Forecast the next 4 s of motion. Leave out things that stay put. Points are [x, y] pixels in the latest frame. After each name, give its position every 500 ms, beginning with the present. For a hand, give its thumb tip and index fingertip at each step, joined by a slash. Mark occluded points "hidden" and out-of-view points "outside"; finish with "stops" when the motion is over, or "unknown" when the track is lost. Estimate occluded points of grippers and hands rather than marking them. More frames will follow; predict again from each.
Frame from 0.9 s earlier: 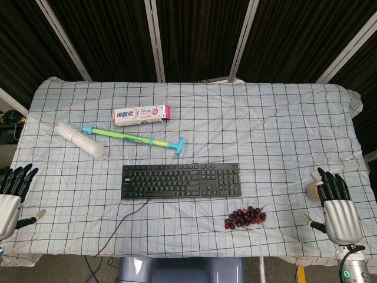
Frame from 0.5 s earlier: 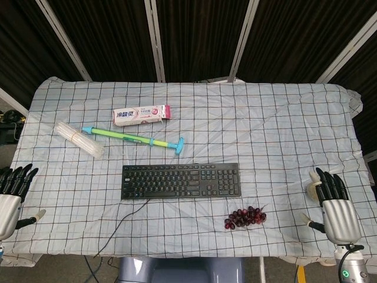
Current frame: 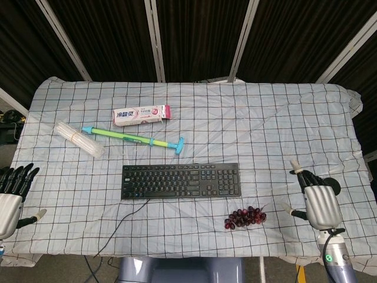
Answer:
right robot hand: [282, 203]/[292, 160] [249, 192]/[251, 164] [221, 190]/[219, 170] [219, 189]/[217, 170] [216, 189]/[214, 170] [215, 189]/[214, 172] [215, 190]/[213, 172] [212, 187]/[210, 168] [231, 186]/[230, 154]

